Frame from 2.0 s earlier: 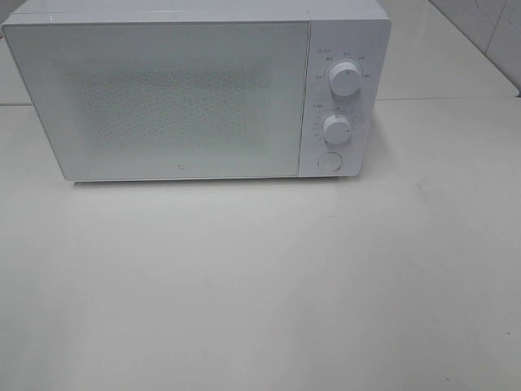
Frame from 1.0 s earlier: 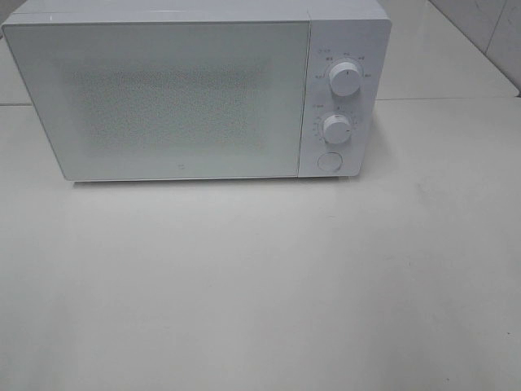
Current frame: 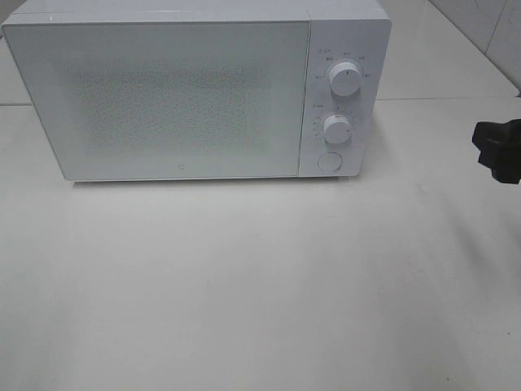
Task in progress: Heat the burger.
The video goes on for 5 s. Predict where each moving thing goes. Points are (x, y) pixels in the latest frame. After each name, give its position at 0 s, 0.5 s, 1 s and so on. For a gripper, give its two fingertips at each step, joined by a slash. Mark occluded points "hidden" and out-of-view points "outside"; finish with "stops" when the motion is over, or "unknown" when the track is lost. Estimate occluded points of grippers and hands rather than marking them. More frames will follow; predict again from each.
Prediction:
black robot gripper: (477, 133)/(483, 128) (425, 162)/(431, 158) (369, 176)/(375, 173) (337, 167)/(343, 165) (331, 174)/(335, 180) (350, 172)/(351, 179) (349, 199)/(350, 206) (340, 184)/(340, 191) (331, 170)/(331, 176) (328, 163)/(328, 170) (327, 160)/(327, 167)

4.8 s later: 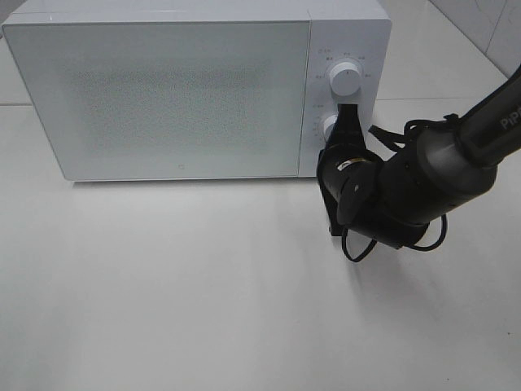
white microwave door: (167, 101) (167, 101) (167, 101) (167, 101) (167, 101) (167, 101) (167, 101) (147, 137) (104, 171) (59, 191) (50, 194)
black robot gripper: (328, 160)/(328, 167) (326, 160)/(326, 166) (326, 160)/(326, 166) (328, 160)/(328, 166) (328, 159)/(328, 166) (328, 159)/(328, 165) (327, 158)/(327, 164) (326, 157)/(326, 164) (328, 158)/(328, 164) (327, 155)/(327, 162) (305, 170)/(308, 176)

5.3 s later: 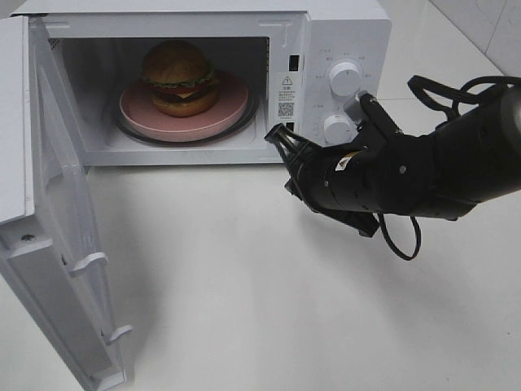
pink plate: (184, 105) (184, 105) (184, 105) (184, 105) (184, 105) (184, 105) (184, 105) (184, 105) (184, 105) (191, 108) (199, 114)
burger: (180, 79) (180, 79) (180, 79) (180, 79) (180, 79) (180, 79) (180, 79) (180, 79) (180, 79) (187, 80) (195, 84)
black robot gripper: (287, 183)/(291, 189) (276, 191)/(282, 193) (277, 183)/(281, 178) (283, 161)/(285, 145) (271, 154)/(272, 122) (246, 154)/(248, 107) (214, 153)/(214, 105) (196, 160)/(195, 111) (194, 169)/(193, 120) (198, 156)/(198, 131) (207, 148)/(207, 142)

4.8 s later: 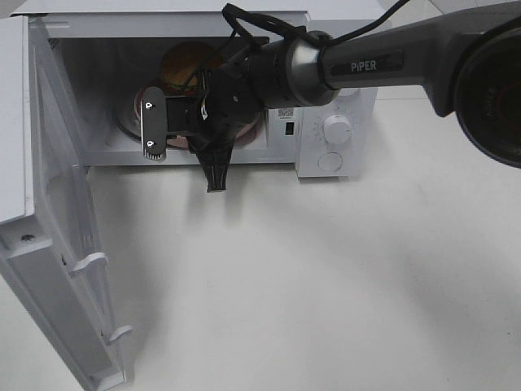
pink plate: (199, 111) (200, 118) (196, 116) (196, 130) (211, 147) (241, 159) (285, 173) (341, 185) (419, 180) (495, 165) hidden
burger: (195, 81) (195, 87) (189, 83) (185, 96) (200, 110) (229, 116) (272, 127) (330, 136) (414, 129) (494, 120) hidden
black robot gripper: (204, 145)/(204, 138) (210, 152)/(210, 145) (211, 152)/(211, 145) (219, 168)/(219, 160) (241, 186)/(241, 178) (282, 200)/(282, 191) (339, 216)/(339, 207) (406, 231)/(406, 221) (486, 227)/(486, 217) (519, 217)/(519, 207) (519, 233)/(519, 223)

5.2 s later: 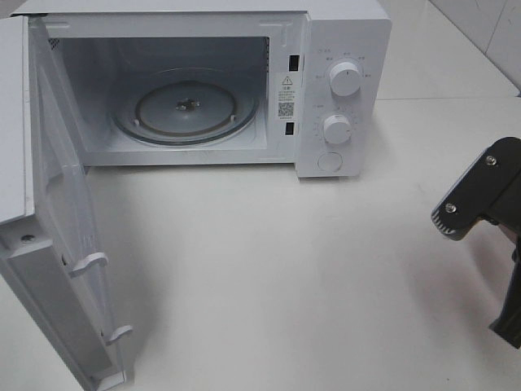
black robot gripper: (519, 246)/(519, 236) (519, 248)/(519, 239) (518, 248)/(518, 239) (513, 246)/(513, 237) (495, 271)/(496, 262) (485, 278)/(495, 263) (478, 280)/(497, 256) (473, 278)/(499, 246) (476, 266)/(497, 228) outside outside

